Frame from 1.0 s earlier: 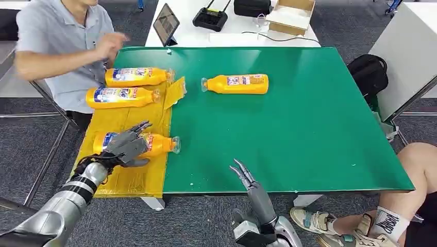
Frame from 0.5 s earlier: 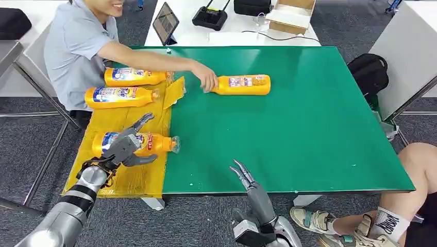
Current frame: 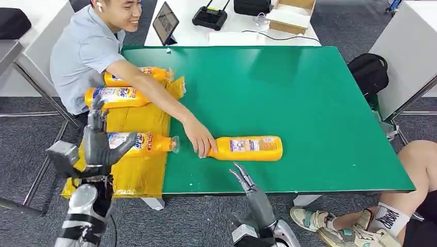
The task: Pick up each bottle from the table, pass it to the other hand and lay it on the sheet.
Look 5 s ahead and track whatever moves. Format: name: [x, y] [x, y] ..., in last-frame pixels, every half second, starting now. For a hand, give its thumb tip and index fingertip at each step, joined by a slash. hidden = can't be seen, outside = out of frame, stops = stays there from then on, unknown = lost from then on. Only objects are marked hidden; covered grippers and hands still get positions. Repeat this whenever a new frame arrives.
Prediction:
orange detergent bottle: [242, 148] [240, 150] [240, 150] [239, 149] [238, 148] [236, 144] [232, 145] [213, 152] [196, 151] [180, 151] [163, 159]
orange detergent bottle: [135, 145] [135, 145] [122, 119] [121, 117] stops
left robot hand: [135, 135]/[103, 102] [150, 166]/[113, 145] [166, 169]/[139, 145] [172, 168]/[150, 146] [178, 168]/[161, 146] [177, 169]/[161, 147] [174, 171]/[157, 149] [171, 177]/[152, 155] [180, 183]/[155, 158] [188, 188]/[158, 160] [186, 185]/[160, 149]
right robot hand: [234, 218]/[229, 170] [259, 187]/[269, 148] [266, 168]/[272, 132] [261, 164]/[264, 130] [255, 159]/[256, 127] [251, 156]/[252, 130] [248, 158]/[248, 134] [235, 172]/[231, 141] [219, 172]/[218, 138] [203, 173]/[204, 135] [190, 182]/[184, 143]
human hand (person in grey shirt) on the left: [207, 141]/[217, 151] [170, 127]/[167, 150] [140, 108]/[145, 121] [137, 104]/[142, 117] [134, 99]/[139, 113] [91, 54]/[101, 57] [111, 61]/[122, 60] [110, 60]/[121, 59] stops

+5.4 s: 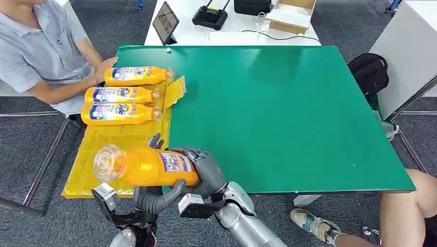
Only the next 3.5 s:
orange detergent bottle: [149, 166] [145, 155] [142, 145] [139, 137] [142, 141] [141, 142] [137, 142] [135, 143]
left robot hand: [184, 181]/[163, 141] [172, 171]/[149, 136] [160, 160]/[135, 131] [151, 151]/[127, 128] [153, 151]/[144, 128] [155, 154]/[154, 126] [156, 158]/[160, 122] [175, 143]/[160, 98]
right robot hand: [180, 190]/[168, 149] [190, 193]/[183, 147] [199, 195]/[198, 145] [210, 201]/[213, 148] [227, 224]/[224, 172] [236, 227]/[231, 178] [241, 218]/[234, 171] [238, 218]/[231, 173]
human hand (person in grey shirt) on the left: [108, 61]/[117, 59] [108, 62]/[117, 58] [107, 62]/[117, 58] [107, 63]/[117, 58] [106, 63]/[116, 59] [107, 63]/[116, 59] [108, 63]/[117, 59] [109, 26]/[117, 28]

